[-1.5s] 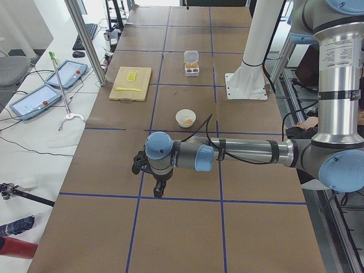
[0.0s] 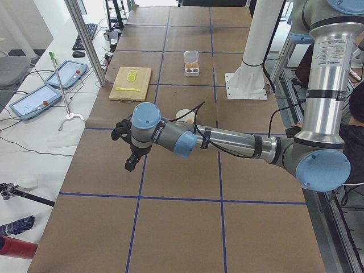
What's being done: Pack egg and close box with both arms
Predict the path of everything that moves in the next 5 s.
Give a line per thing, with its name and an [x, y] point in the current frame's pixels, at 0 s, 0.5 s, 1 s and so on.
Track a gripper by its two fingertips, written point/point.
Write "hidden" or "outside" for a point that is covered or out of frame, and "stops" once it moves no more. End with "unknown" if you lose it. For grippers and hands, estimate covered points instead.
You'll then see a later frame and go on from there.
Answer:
robot's left gripper: [132, 168]/[144, 152] [122, 148]/[139, 136] [133, 130]/[149, 122] [147, 117]/[163, 111] [161, 108]/[176, 104] [169, 114]/[182, 110] [171, 119]/[183, 115] [175, 120]/[185, 116] [178, 120]/[187, 116] [180, 121]/[189, 116] [182, 122]/[191, 118]

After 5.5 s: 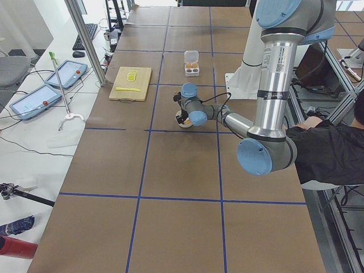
robot's left gripper: [183, 124]/[192, 119] [182, 125]/[191, 121] [183, 124]/[191, 120] [182, 118]/[191, 114] [185, 104]/[193, 98] [184, 76]/[190, 68] [189, 62]/[193, 53] [197, 59]/[199, 50] [198, 63]/[199, 54] [195, 63]/[196, 54] [193, 65]/[193, 56]

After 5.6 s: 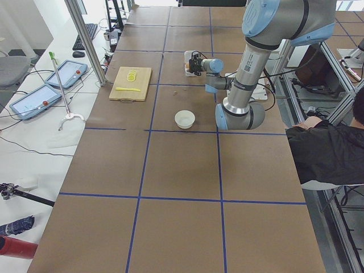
robot's left gripper: [192, 69]/[192, 60] [193, 69]/[193, 60] [193, 69]/[194, 60] [193, 69]/[194, 59] [194, 69]/[194, 58] [191, 68]/[192, 56] [186, 70]/[188, 57] [163, 80]/[169, 69] [141, 106]/[151, 97] [133, 159]/[142, 145] [152, 200]/[155, 180]

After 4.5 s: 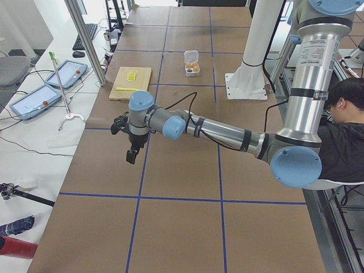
robot's left gripper: [133, 162]/[142, 148] [153, 201]/[156, 181] [161, 209]/[166, 187] [157, 205]/[163, 184] [156, 202]/[162, 181] stops
robot's right gripper: [179, 7]/[177, 2] [179, 8]/[177, 2] [178, 14]/[177, 9] [181, 25]/[180, 20] [185, 39]/[184, 34] [187, 55]/[186, 50] [188, 60]/[188, 55] [184, 56]/[184, 50] [179, 44]/[179, 38] [178, 25]/[176, 18] [182, 9]/[179, 3]

